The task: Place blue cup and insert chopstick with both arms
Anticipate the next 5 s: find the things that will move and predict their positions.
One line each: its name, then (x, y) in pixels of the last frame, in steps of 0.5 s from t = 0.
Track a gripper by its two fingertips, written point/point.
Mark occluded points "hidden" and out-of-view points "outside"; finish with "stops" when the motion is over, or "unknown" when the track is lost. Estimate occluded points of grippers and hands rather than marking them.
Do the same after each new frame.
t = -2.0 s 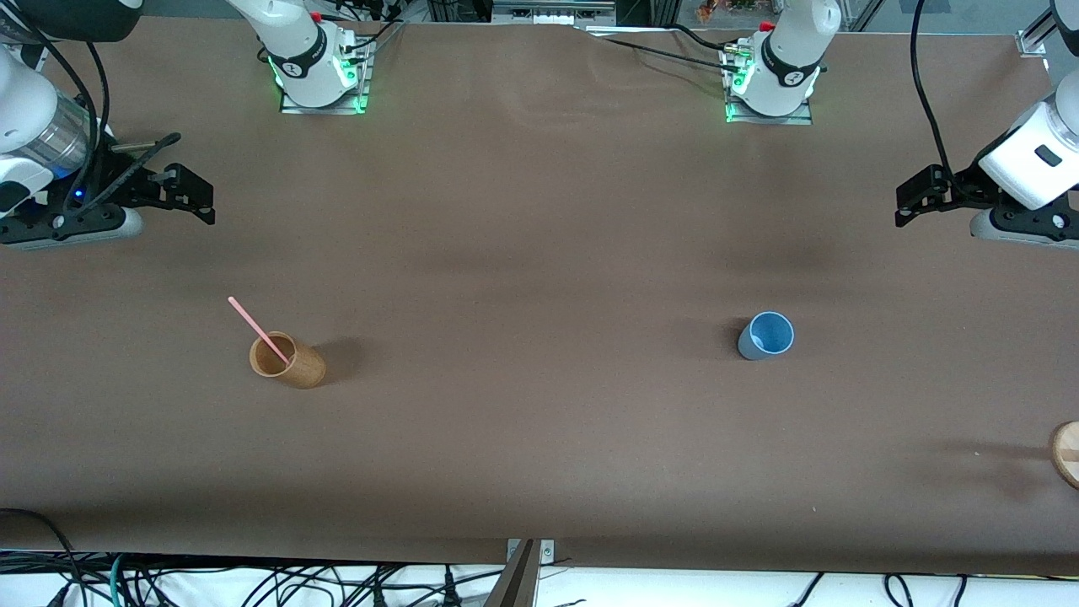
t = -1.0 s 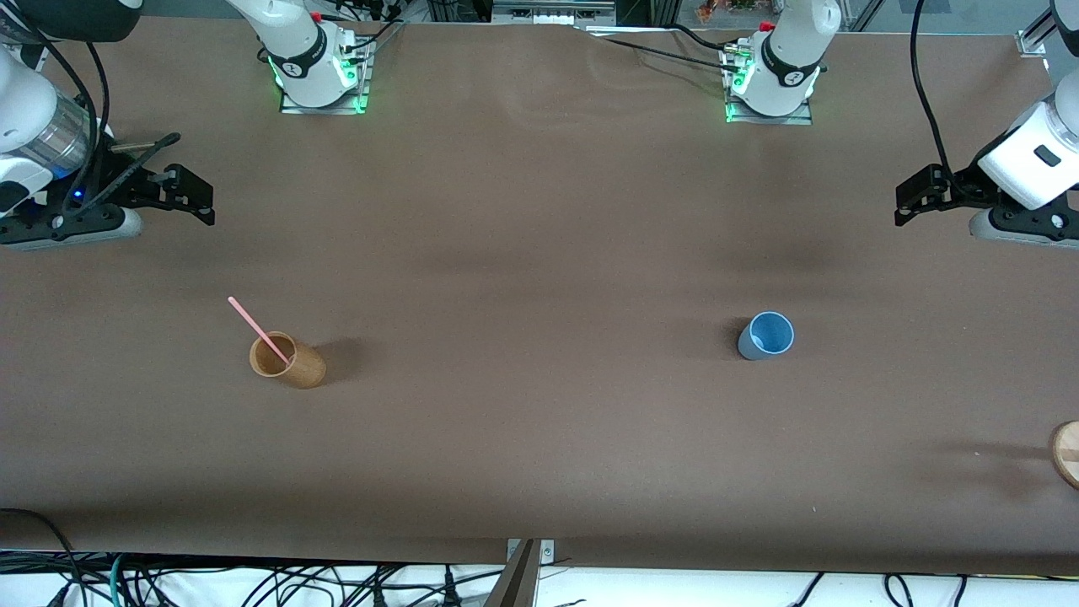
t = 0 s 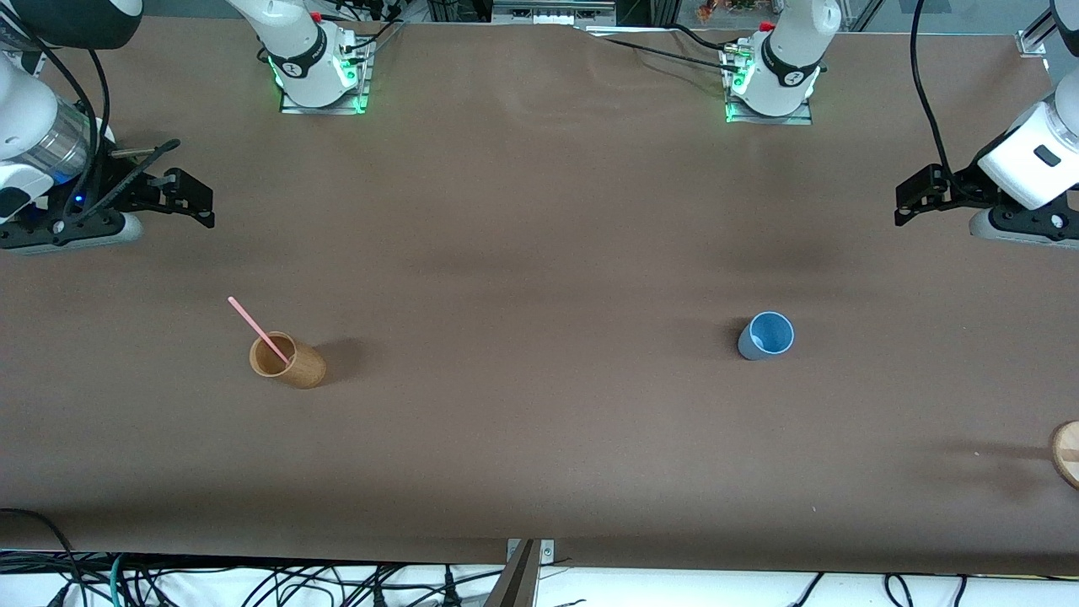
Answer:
blue cup: (765, 336) (765, 336) (765, 336) (765, 336) (765, 336) (765, 336) (765, 336) (765, 336) (765, 336) (756, 331) (661, 313)
robot's left gripper: (899, 219)/(967, 228) (899, 219)/(967, 228) (898, 219)/(967, 228) (898, 219)/(967, 228) (897, 219)/(965, 228) (865, 242)/(927, 252) (793, 320)/(844, 331) (760, 327)/(805, 338) (766, 336)/(779, 340) (769, 340)/(771, 341) (672, 318)/(675, 319)
robot's right gripper: (142, 231)/(209, 223) (142, 231)/(209, 223) (142, 231)/(209, 223) (142, 231)/(208, 223) (142, 231)/(208, 223) (168, 256)/(230, 246) (209, 330)/(262, 312) (241, 358)/(283, 339) (256, 343)/(281, 330) (244, 337)/(266, 327) (249, 334)/(264, 326)

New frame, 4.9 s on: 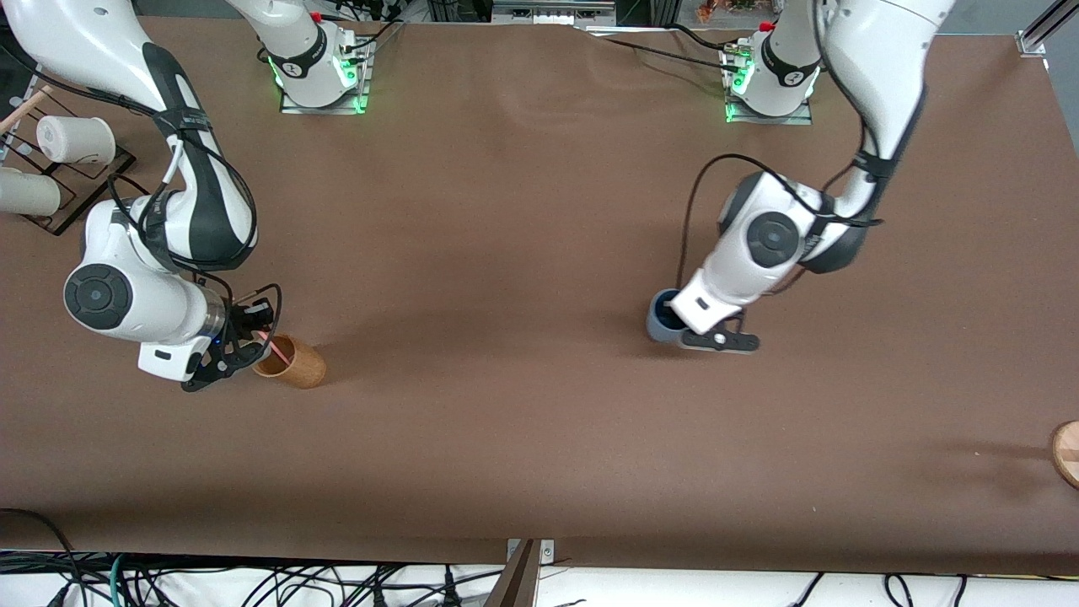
blue cup: (669, 315) (599, 298) (588, 295) stops
pink chopstick: (263, 334) (263, 334) (257, 308) (250, 280) (366, 267) (504, 246) (564, 244) (584, 252) (588, 265) (598, 263) (599, 263)
robot's left gripper: (686, 321)/(688, 321) (608, 299)/(610, 299) (587, 292)/(603, 294) (603, 279)/(653, 280) (705, 260)/(767, 263) (869, 230)/(936, 236) (870, 204)/(936, 210) stops
robot's right gripper: (248, 334)/(264, 326) (255, 331)/(259, 329) (244, 323)/(248, 321) (202, 248)/(207, 246) (343, 226)/(349, 225) (509, 206)/(514, 206) (585, 195)/(589, 195) (582, 213)/(587, 214) (581, 227)/(592, 228) (510, 254)/(561, 260) (297, 262)/(357, 252)

